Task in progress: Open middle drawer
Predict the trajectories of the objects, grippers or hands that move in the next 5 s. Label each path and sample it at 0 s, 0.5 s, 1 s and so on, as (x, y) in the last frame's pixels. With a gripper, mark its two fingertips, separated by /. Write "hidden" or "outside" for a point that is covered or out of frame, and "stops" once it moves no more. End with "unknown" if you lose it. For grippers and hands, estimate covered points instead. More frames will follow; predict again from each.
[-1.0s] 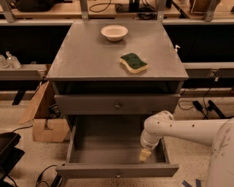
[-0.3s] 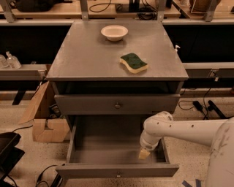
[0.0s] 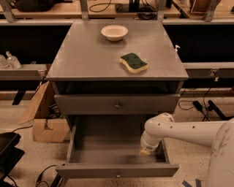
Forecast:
gray drawer with metal knob: (118, 147) (118, 147) (118, 152) (118, 152) (118, 152) (118, 152) (118, 154) stops
robot gripper: (141, 154)/(141, 152) (143, 161)/(142, 158) (143, 168)/(142, 165) (143, 168)/(142, 165) (143, 168)/(142, 165) (143, 168)/(142, 166) (143, 170)/(141, 168) (142, 170)/(141, 168) (141, 171)/(140, 168) (154, 157)/(152, 154) (166, 142)/(164, 139)

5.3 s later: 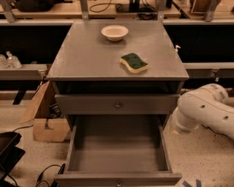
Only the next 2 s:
robot gripper: (174, 133)/(172, 130) (181, 132)/(180, 128) (189, 131)/(188, 127) (194, 131)/(193, 126) (194, 141)/(193, 115)

